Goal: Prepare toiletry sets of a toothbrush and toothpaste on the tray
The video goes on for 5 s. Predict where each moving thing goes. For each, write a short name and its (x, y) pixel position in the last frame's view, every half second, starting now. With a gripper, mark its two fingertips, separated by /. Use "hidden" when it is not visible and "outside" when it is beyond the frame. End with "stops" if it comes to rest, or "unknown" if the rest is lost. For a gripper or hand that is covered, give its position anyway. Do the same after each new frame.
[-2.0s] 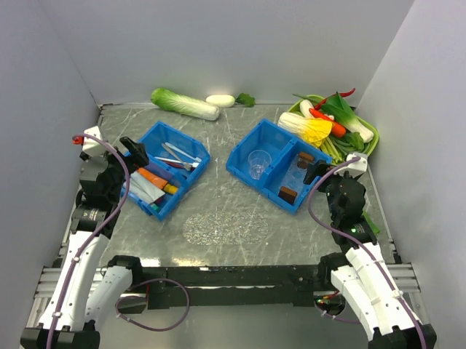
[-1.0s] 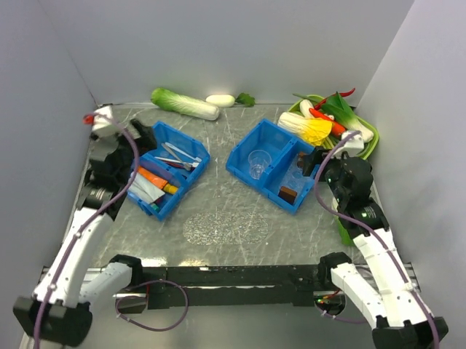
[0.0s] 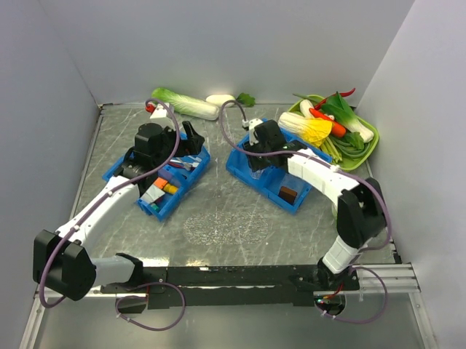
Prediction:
clear plastic cup: (258, 164) (258, 164) (258, 164) (258, 163) (259, 159) (248, 164) hidden hidden hidden hidden hidden
robot's left gripper: (180, 139)/(203, 138) (181, 140)/(204, 139) (183, 142)/(205, 141) (183, 143)/(206, 142) (182, 143)/(205, 142) (165, 131)/(189, 130) (164, 134)/(189, 132) (167, 136)/(191, 134) stops
robot's right gripper: (250, 166)/(257, 162) (246, 165)/(250, 162) (248, 163)/(250, 161) (249, 164)/(249, 164) (250, 162)/(250, 162) (241, 160)/(241, 160) (242, 222)/(242, 222) (262, 226)/(262, 226) (250, 221)/(250, 221) (247, 223)/(247, 223) (245, 226)/(245, 226)

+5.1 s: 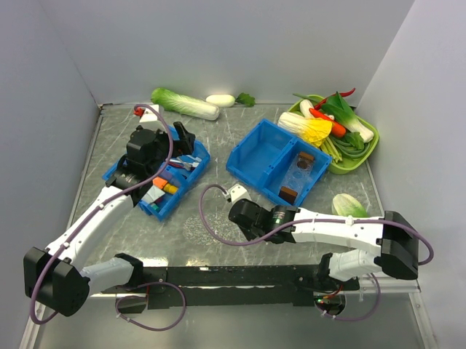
robot's right gripper: (246, 226)/(246, 226) (245, 227)/(245, 227) (245, 227)/(245, 227) (243, 230)/(249, 225) (240, 229)/(251, 220) (265, 191)/(284, 185) (287, 180)/(303, 180) (283, 179)/(295, 181) (283, 177)/(295, 180) (277, 182)/(289, 185) (280, 182)/(289, 184)

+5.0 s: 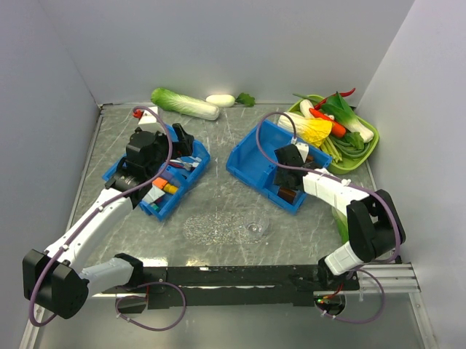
clear holder with brown wooden ends: (296, 178) (296, 178) (300, 177) (298, 171) (275, 163) (254, 161) (235, 165) (230, 168) (227, 170) (225, 172) (222, 170)
robot's left gripper: (168, 138)/(192, 137) (168, 138)/(192, 137) (168, 138)/(192, 137) (168, 138)/(192, 137) (178, 139)/(201, 141) (201, 143)/(221, 152) (199, 140)/(220, 151) (200, 143)/(221, 153) (204, 148)/(221, 157) (213, 156)/(220, 160) (208, 153)/(216, 156)
robot's right gripper: (279, 182)/(289, 184) (281, 182)/(289, 184) (286, 182)/(293, 184) (291, 175)/(299, 177) (285, 169)/(292, 168) (251, 177)/(257, 172) (238, 185)/(243, 179) (235, 189)/(239, 182) (234, 193)/(238, 185) (235, 192)/(239, 185) (234, 185)/(238, 178)

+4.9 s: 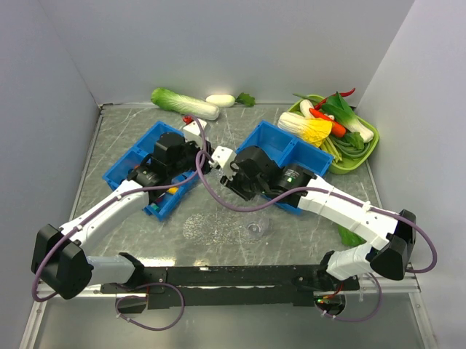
clear holder with brown wooden ends: (224, 172) (219, 165) (217, 162) (217, 162) (216, 161) (217, 161) (217, 162) (212, 173) (208, 184) (201, 208) (202, 218)
robot's left gripper: (210, 154)/(218, 158) (200, 153)/(209, 155) (192, 153)/(202, 154) (191, 153)/(201, 154) (189, 154)/(198, 155) (190, 156)/(199, 156) (192, 156)/(201, 156) (187, 142)/(205, 144) (151, 137)/(178, 132) (136, 136)/(163, 129) (139, 137)/(166, 129)
robot's right gripper: (235, 188)/(239, 181) (229, 181)/(243, 167) (228, 171)/(241, 165) (221, 162)/(232, 160) (219, 162)/(230, 161) (224, 159)/(227, 159) (226, 159)/(229, 159) (236, 155)/(239, 155) (220, 171)/(223, 171) (204, 203)/(208, 203) (209, 215)/(213, 215)

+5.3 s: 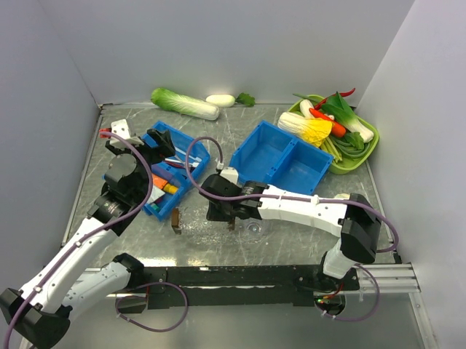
clear holder with brown wooden ends: (203, 220) (207, 222) (210, 225) (211, 226) stops
robot's right gripper: (209, 217)/(212, 217) (213, 220)/(217, 220) (216, 223)/(219, 223) (217, 224)/(220, 224) (217, 224)/(221, 224) (218, 223)/(221, 223) stops

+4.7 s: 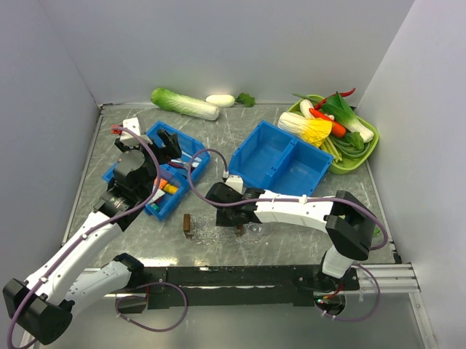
robot's left gripper: (148, 139)/(175, 133) (149, 139)/(175, 133) (149, 139)/(176, 134) (149, 139)/(176, 134) (150, 139)/(177, 134) (151, 140)/(178, 135) (143, 154)/(168, 145) (130, 169)/(148, 160) (134, 172)/(150, 165) (140, 177)/(154, 172) (141, 178)/(153, 172)
robot's right gripper: (220, 222)/(223, 222) (218, 222)/(225, 222) (219, 223)/(226, 223) (218, 222)/(226, 222) (217, 220)/(227, 221) (210, 218)/(222, 217) (230, 197)/(243, 197) (260, 197)/(273, 197) (259, 202)/(272, 202) stops

